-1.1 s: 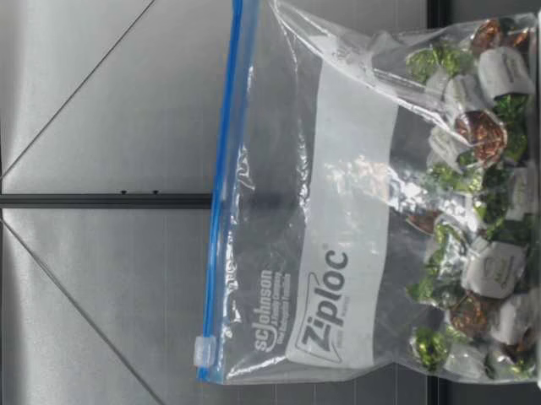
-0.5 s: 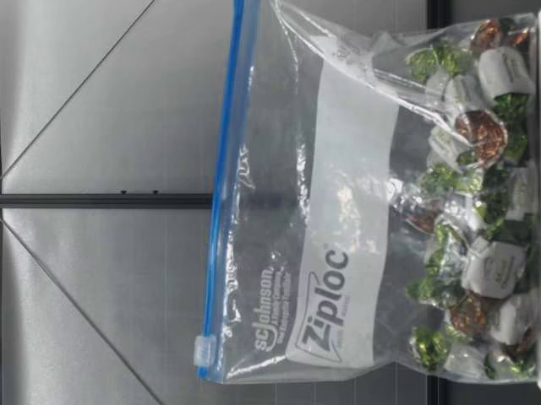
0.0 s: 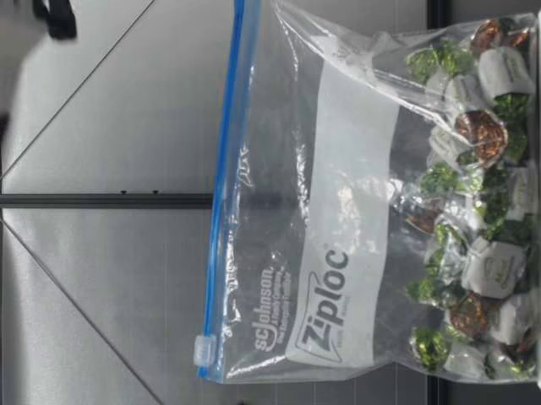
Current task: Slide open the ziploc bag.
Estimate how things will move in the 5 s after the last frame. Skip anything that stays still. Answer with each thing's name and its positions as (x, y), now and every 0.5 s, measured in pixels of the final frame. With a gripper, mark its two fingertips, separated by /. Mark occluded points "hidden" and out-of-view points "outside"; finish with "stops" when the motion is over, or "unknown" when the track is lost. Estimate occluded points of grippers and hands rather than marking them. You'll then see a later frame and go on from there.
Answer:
clear ziploc bag of candies: (369, 201) (369, 201) (369, 201) (373, 202) (375, 202) (380, 203) (389, 205) (392, 205) (389, 204) (383, 203) (380, 202)
robot's right gripper: outside (17, 286)/(83, 263) (101, 359)/(150, 322) (156, 379)/(197, 339) (189, 379)/(219, 347) (221, 352)/(229, 344) (225, 309)/(229, 306) (207, 314)/(211, 311) (238, 253)/(241, 255) (253, 128)/(256, 133) unknown

